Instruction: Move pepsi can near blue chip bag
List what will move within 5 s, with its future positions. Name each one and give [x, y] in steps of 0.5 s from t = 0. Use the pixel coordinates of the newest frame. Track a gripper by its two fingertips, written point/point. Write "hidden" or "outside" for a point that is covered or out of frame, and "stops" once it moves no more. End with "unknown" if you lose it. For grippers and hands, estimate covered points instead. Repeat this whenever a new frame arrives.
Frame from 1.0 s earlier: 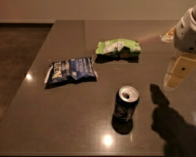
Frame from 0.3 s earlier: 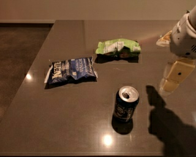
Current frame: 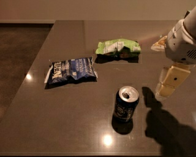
dark blue Pepsi can: [126, 104] [126, 104] [126, 104] [126, 104] [126, 104] [127, 100] [130, 88] [128, 72] [129, 59] [132, 55] [135, 54]
robot gripper: [151, 48]/[158, 99] [145, 56]/[155, 108] [138, 64]/[149, 118] [129, 70]/[140, 122] [122, 75]/[132, 121] [120, 84]/[125, 108] [123, 72]/[126, 93] [123, 56]/[125, 74] [125, 44]/[125, 59] [127, 42]/[128, 55] [130, 42]/[130, 54]

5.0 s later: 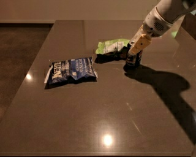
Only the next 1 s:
robot gripper: [130, 42]/[130, 54] [133, 41]/[132, 56] [139, 33]/[134, 60]

